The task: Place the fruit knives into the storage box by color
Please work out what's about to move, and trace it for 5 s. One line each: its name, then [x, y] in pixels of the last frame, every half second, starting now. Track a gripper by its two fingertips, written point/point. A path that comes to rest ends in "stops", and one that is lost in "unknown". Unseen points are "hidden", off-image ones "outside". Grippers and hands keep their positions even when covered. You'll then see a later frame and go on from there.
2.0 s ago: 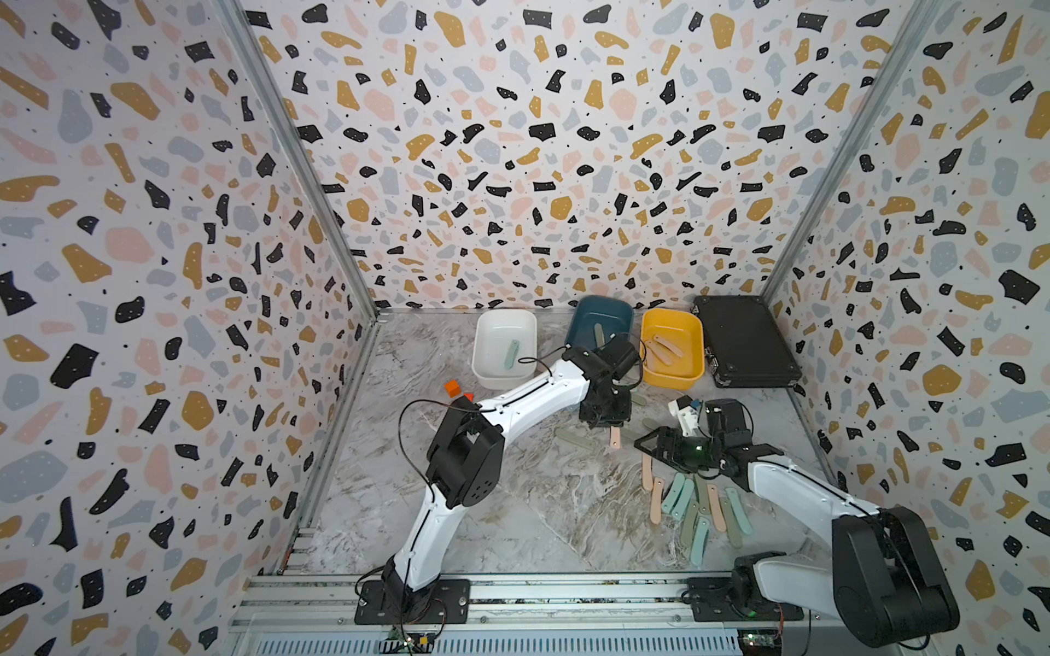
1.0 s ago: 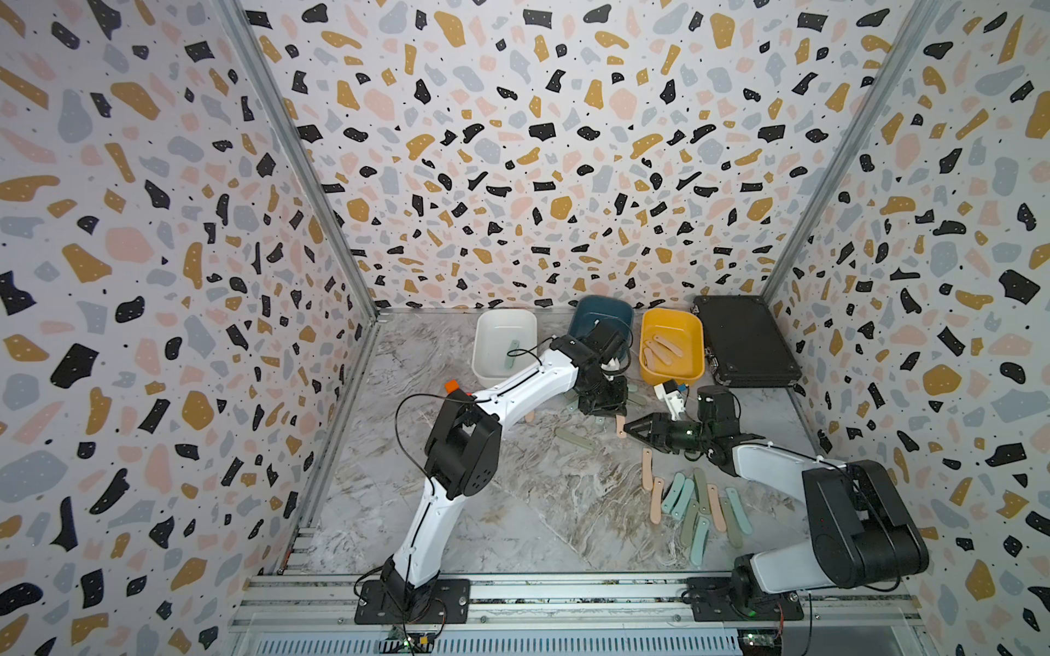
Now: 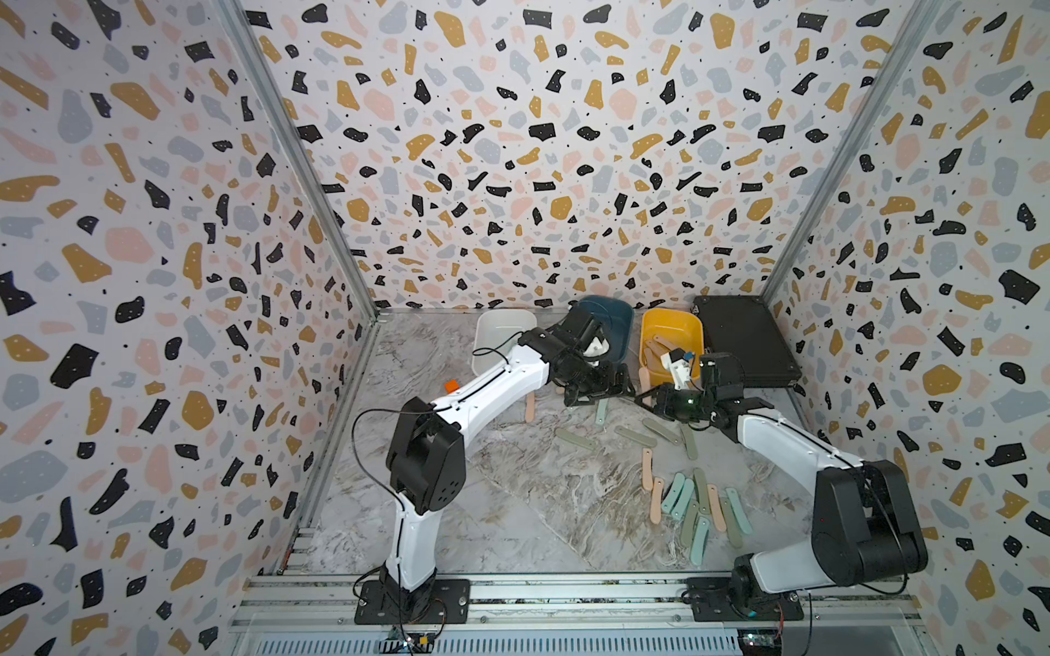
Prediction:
pink fruit knife: [643, 387] [660, 358] [667, 351] [658, 354] stops
left gripper: [620, 395]/[628, 380] [590, 399]/[595, 382] [574, 416]/[576, 396] [576, 425]/[579, 407] [576, 437]/[587, 424] [572, 439]/[594, 434] [569, 442]/[590, 440] [567, 444]/[580, 441] stops
right gripper: [635, 397]/[638, 403] [655, 362]/[658, 367] [668, 342]/[672, 349] [658, 360]/[663, 370] [644, 391]/[651, 402] [634, 405]/[644, 415] [630, 411]/[642, 421] [633, 414]/[645, 425] stops

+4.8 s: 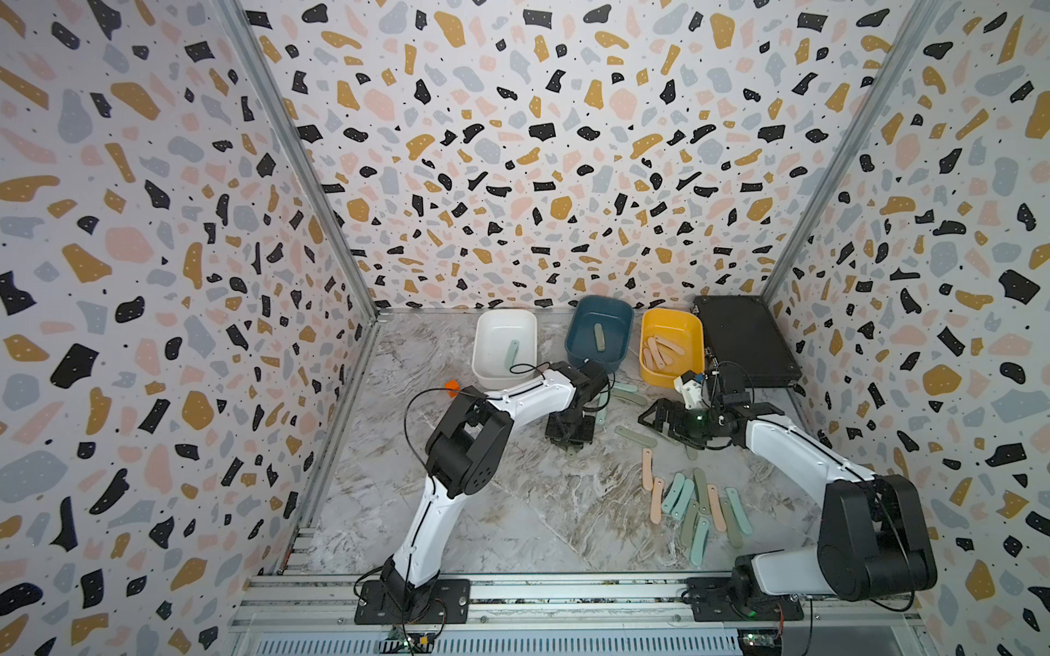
olive green fruit knife: [573, 438] [574, 437] [573, 432] [582, 367] [580, 342] [580, 339] [582, 346] stops
left gripper: [566, 446]/[577, 443] [567, 442]/[579, 440] [566, 437]/[578, 436] [578, 372]/[588, 370] [577, 345]/[587, 344] [576, 343]/[587, 341] [576, 349]/[591, 345] [590, 346]/[599, 333] [593, 400]/[597, 381] [588, 419]/[592, 399] [575, 424]/[577, 403]
right gripper: [637, 417]/[648, 428] [639, 419]/[649, 431] [642, 422]/[652, 434] [643, 420]/[653, 432] [642, 419]/[652, 431] [641, 417]/[651, 430] [640, 418]/[650, 430] [640, 423]/[648, 435] [635, 431]/[643, 443] [628, 441]/[636, 452] [625, 437]/[632, 446]

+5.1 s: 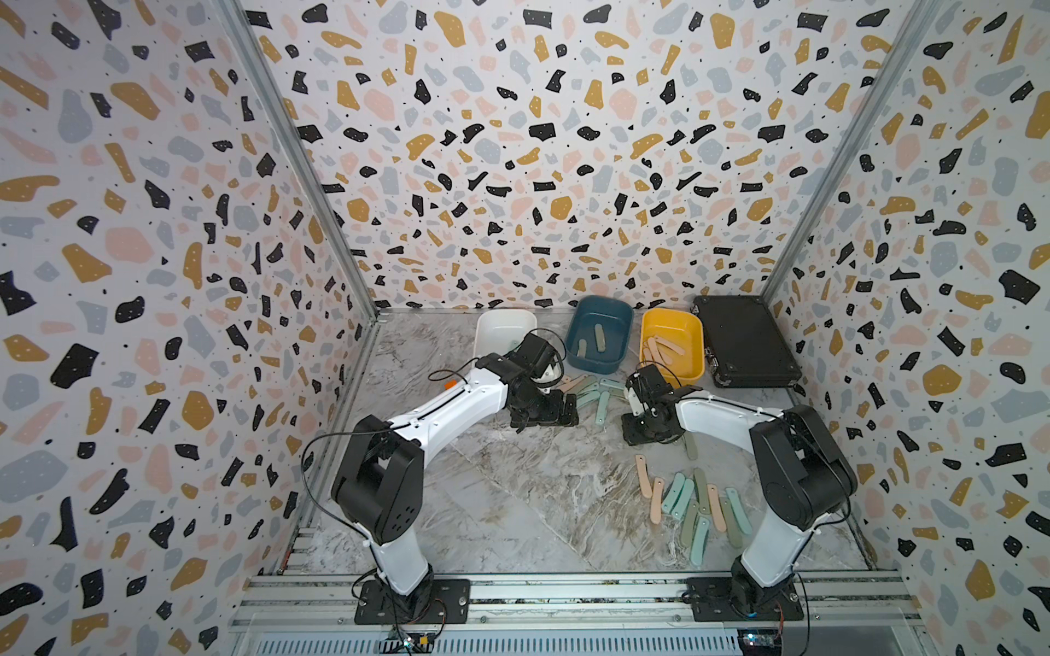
olive green fruit knife: [633, 438] [632, 436] [617, 390] [608, 359] [607, 352] stops
left gripper: [573, 425]/[574, 403] [566, 428]/[568, 407] [553, 419]/[556, 398] [543, 414]/[546, 394] [535, 415]/[543, 399] [528, 414]/[542, 406] [523, 410]/[541, 410] [522, 408]/[535, 408] [513, 390]/[525, 389] [514, 388]/[528, 385] [524, 409]/[546, 407]
right gripper: [625, 436]/[632, 444] [624, 435]/[630, 441] [611, 390]/[618, 396] [602, 357]/[609, 363] [600, 349]/[610, 354] [599, 350]/[608, 358] [596, 348]/[602, 362] [597, 348]/[604, 363] [598, 352]/[604, 367] [599, 361]/[605, 375] [601, 379]/[608, 393]

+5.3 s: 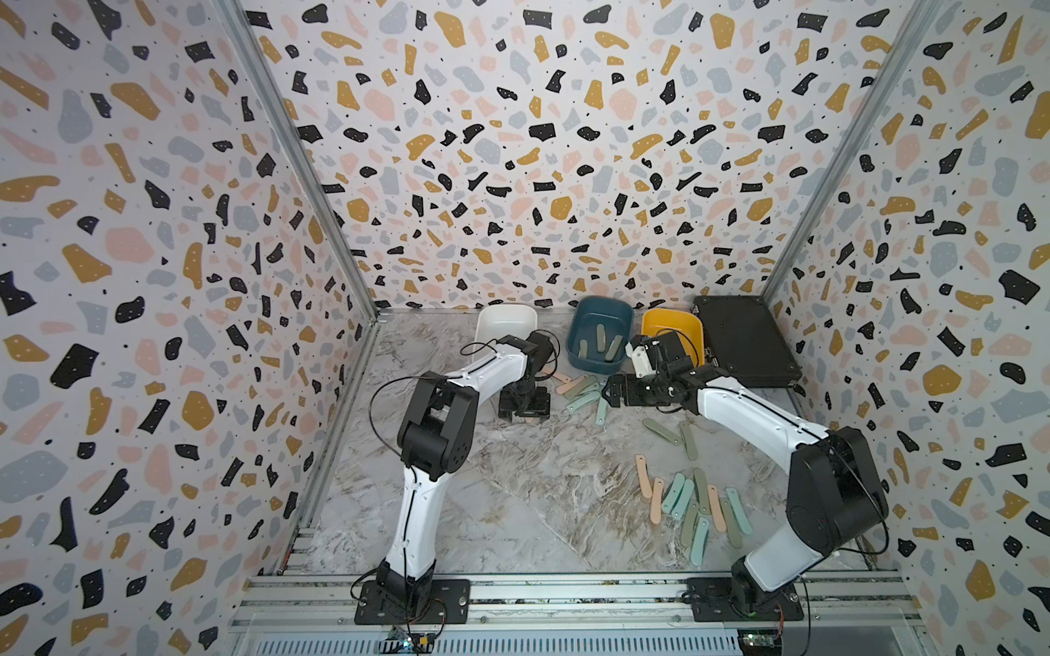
pink fruit knife: [530, 405] [527, 407] hidden hidden hidden hidden [646, 365] [664, 356] stops
left gripper: [518, 418]/[545, 417] [522, 412]/[533, 412] [538, 421]/[548, 419] [559, 429]/[568, 425] [574, 432]/[584, 427] [583, 424]/[591, 414] [586, 416]/[591, 397] [577, 421]/[583, 403] [586, 418]/[599, 411] [596, 414]/[614, 414] [601, 417]/[618, 417]
right gripper: [602, 390]/[610, 405] [604, 394]/[612, 408] [603, 398]/[612, 411] [594, 396]/[605, 409] [586, 394]/[595, 403] [605, 380]/[610, 386] [646, 350]/[650, 356] [663, 344]/[669, 352] [652, 386]/[660, 397] [651, 414]/[659, 426] [655, 415]/[663, 427]

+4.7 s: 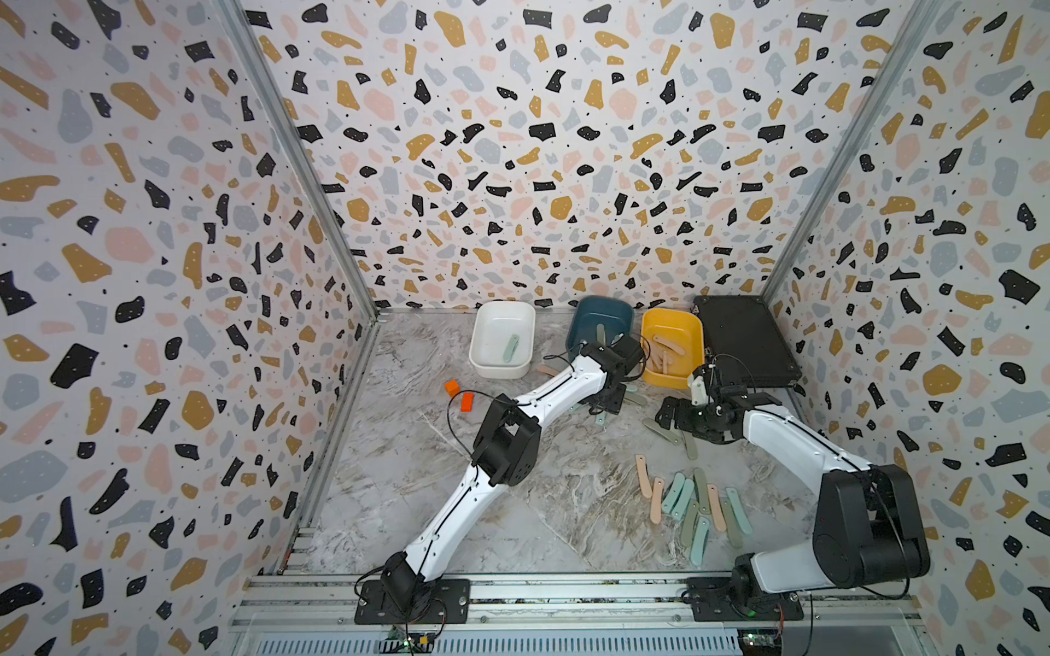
mint green fruit knife: [602, 408] [602, 411] [596, 422] [591, 426] hidden hidden hidden hidden hidden hidden hidden
left gripper: [599, 412]/[617, 412] [602, 420]/[618, 420] [595, 429]/[607, 429] [588, 432]/[598, 432] [547, 386]/[556, 385] [508, 354]/[518, 352] [502, 358]/[516, 356] [516, 366]/[535, 360] [541, 390]/[550, 376] [541, 395]/[546, 377] [540, 402]/[543, 382]
right gripper: [655, 415]/[663, 426] [654, 415]/[663, 428] [653, 411]/[662, 424] [649, 410]/[659, 422] [619, 399]/[628, 411] [593, 388]/[601, 400] [587, 387]/[597, 397] [585, 390]/[595, 400] [582, 394]/[592, 403] [575, 387]/[585, 397] [571, 389]/[581, 397]

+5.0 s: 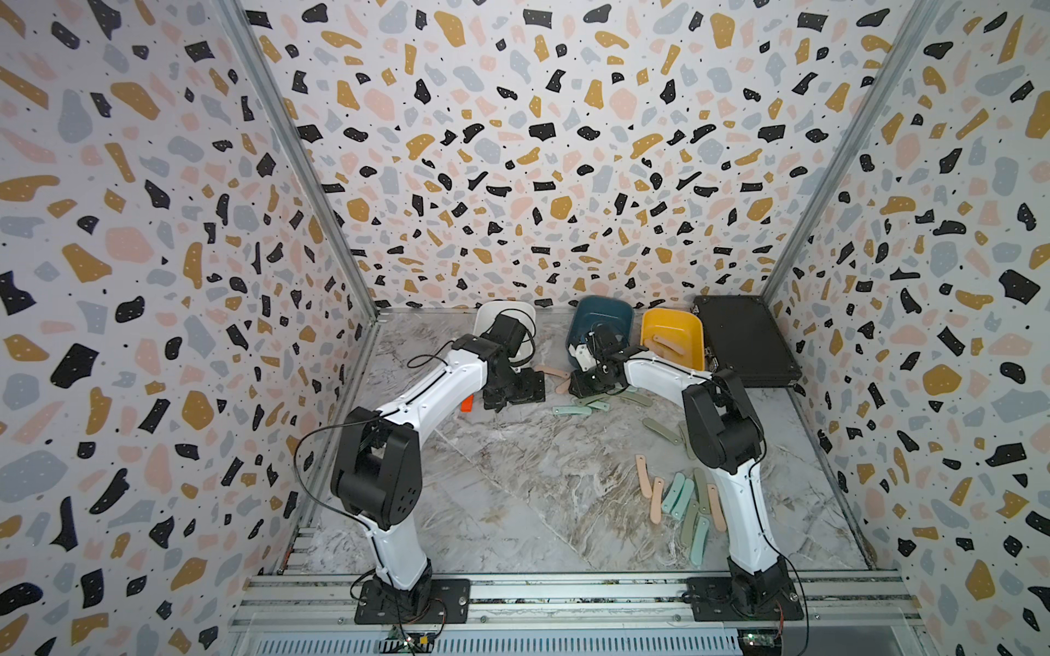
mint green fruit knife: [594, 403] [604, 428] [613, 446] [614, 448] [611, 444] stops
olive green fruit knife: [628, 399] hidden [623, 454] [630, 453] [629, 446] [627, 441] [622, 438] [625, 405] [622, 348] [604, 343] [604, 349]
left gripper: [540, 402]/[543, 382] [538, 410]/[540, 390] [538, 421]/[538, 400] stops
right gripper: [571, 389]/[581, 397] [586, 425]/[596, 435] [605, 437]/[613, 450] [617, 450]/[625, 462] [617, 446]/[627, 455] [615, 441]/[623, 448] [612, 440]/[620, 446] [617, 405]/[623, 412] [617, 343]/[625, 346] [600, 338]/[609, 341] [599, 341]/[610, 346]

